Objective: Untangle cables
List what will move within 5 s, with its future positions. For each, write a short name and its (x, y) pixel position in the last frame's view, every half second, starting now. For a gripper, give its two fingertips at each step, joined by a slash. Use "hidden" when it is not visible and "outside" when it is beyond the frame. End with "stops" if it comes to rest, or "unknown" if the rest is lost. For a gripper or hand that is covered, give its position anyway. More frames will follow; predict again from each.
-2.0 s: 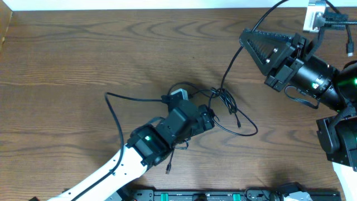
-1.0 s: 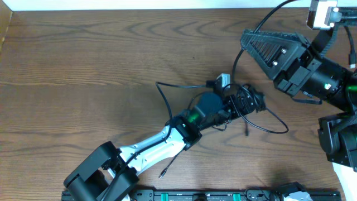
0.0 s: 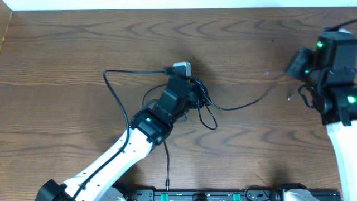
short black cable: (220, 103) (210, 106) (206, 109) (212, 110) (214, 111) (216, 113) (217, 109) (220, 100) (223, 91) stops
long black cable: (180, 112) (174, 112) (170, 116) (181, 115) (184, 114) (186, 114) (189, 113) (196, 108) (202, 103) (205, 102) (206, 101)
robot's left gripper: (201, 84)/(202, 84) (199, 82)/(201, 82) (177, 93)/(195, 98) (186, 88)/(188, 88) (176, 87)/(189, 88) (173, 91)/(189, 93) (172, 92)/(188, 94) (171, 95)/(187, 96) (176, 96)/(200, 98) (184, 101)/(206, 101) (200, 106)/(222, 103)
robot's right gripper: (296, 54)/(308, 59) (229, 94)/(239, 88) (226, 97)/(241, 88) (227, 99)/(243, 96) (215, 107)/(225, 107) (215, 114)/(223, 116) (211, 112)/(211, 112) (217, 81)/(217, 81) (225, 86)/(225, 86) stops

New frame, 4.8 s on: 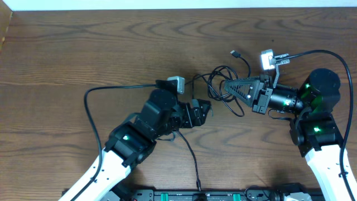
short black cable: (223, 89) (225, 89) (227, 89) (225, 93) (257, 88) (275, 89) (253, 88) (234, 89) (229, 92) (222, 93) (215, 93)
long black cable: (205, 102) (207, 101) (208, 101) (206, 106) (237, 95) (255, 97) (255, 98) (254, 99) (254, 98) (255, 97) (258, 95)
robot's left gripper: (191, 105)/(212, 104) (210, 117)/(229, 106) (225, 114)/(242, 102) (224, 123)/(237, 118) (214, 132)/(222, 131) (208, 130)/(222, 128) (173, 103)/(197, 95) (167, 106)/(191, 97) stops
robot's right gripper: (225, 84)/(225, 84) (225, 84)/(225, 84) (225, 84)/(225, 84) (231, 76)/(231, 76) (289, 48)/(289, 48) (308, 48)/(308, 48) (280, 67)/(284, 69) (289, 84)/(307, 97) (272, 87)/(282, 94) (268, 78)/(268, 78) (275, 93)/(275, 93)

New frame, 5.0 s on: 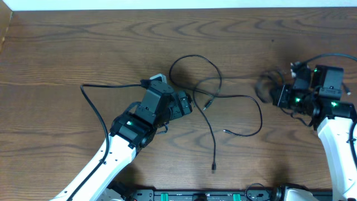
short black cable: (215, 93) (217, 93) (218, 93) (218, 93) (218, 93) (224, 93) stops
long black cable: (258, 95) (254, 97) (254, 100) (267, 102) (263, 96) (293, 48) (306, 32) (311, 27) (321, 22) (332, 25) (330, 26)
robot's left gripper: (165, 105)/(190, 97) (149, 106)/(174, 96) (130, 106)/(153, 92) (130, 107)/(153, 92) (129, 111)/(153, 97) stops
robot's right gripper: (275, 93)/(275, 93) (255, 79)/(280, 81) (257, 90)/(286, 94) (285, 97)/(314, 107) (283, 108)/(283, 108) outside outside outside outside outside outside

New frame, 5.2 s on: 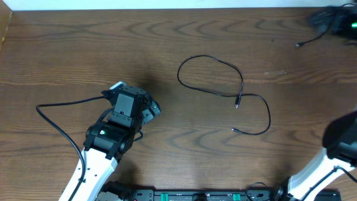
short black cable: (225, 93) (225, 93) (227, 94) (236, 80) (255, 54) (274, 50) (278, 55) stops
robot's left gripper: (128, 114)/(152, 100) (110, 138)/(130, 116) (105, 140)/(124, 117) (105, 140)/(124, 117) (105, 140)/(124, 116) (105, 139)/(124, 115) (106, 137)/(124, 114) stops
robot's right gripper: (302, 19)/(325, 24) (222, 78)/(240, 67) (215, 103)/(224, 93) (226, 58)/(226, 58) (271, 22)/(271, 22) (279, 37)/(280, 37) (266, 23)/(294, 16) outside outside outside outside

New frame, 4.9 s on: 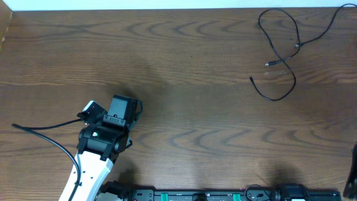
robot's right gripper: outside outside (316, 160)/outside (278, 125)/(321, 114) (268, 115)/(307, 103) (266, 114)/(304, 103) (265, 114)/(303, 102) (259, 111)/(292, 101) (268, 107)/(301, 105) (269, 111)/(300, 112) (268, 111)/(299, 112)

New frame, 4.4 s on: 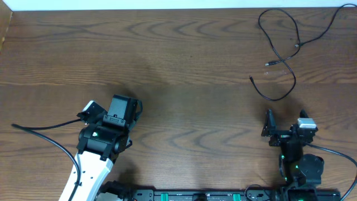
robot's left gripper: (106, 136)/(125, 113) (106, 136)/(125, 113) (106, 136)/(125, 113) (106, 136)/(125, 113) (106, 136)/(125, 113) (102, 134)/(123, 112) (90, 134)/(114, 118) (95, 123)/(120, 112) (97, 117)/(123, 110) stops

